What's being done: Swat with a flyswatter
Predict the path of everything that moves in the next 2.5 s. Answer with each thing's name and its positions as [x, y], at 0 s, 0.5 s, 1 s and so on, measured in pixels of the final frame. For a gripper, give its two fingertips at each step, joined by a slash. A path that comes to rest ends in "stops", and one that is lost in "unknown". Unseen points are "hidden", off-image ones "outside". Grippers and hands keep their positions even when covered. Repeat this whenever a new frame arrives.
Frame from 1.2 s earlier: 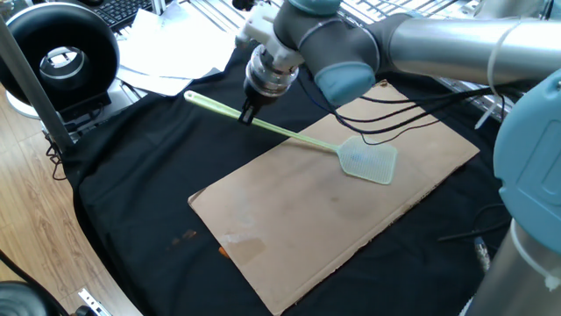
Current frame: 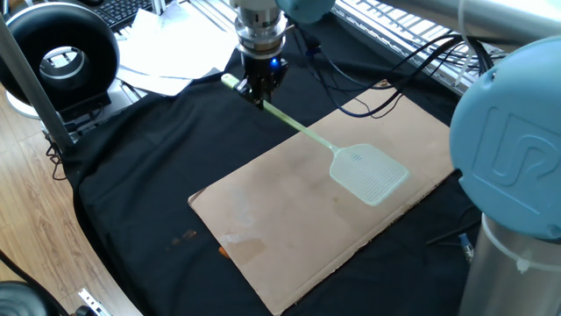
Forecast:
light green flyswatter: [338, 153] [343, 148] [349, 145] stops
gripper: [263, 106]/[264, 106] [273, 96]/[274, 96] [278, 95]/[279, 95] stops

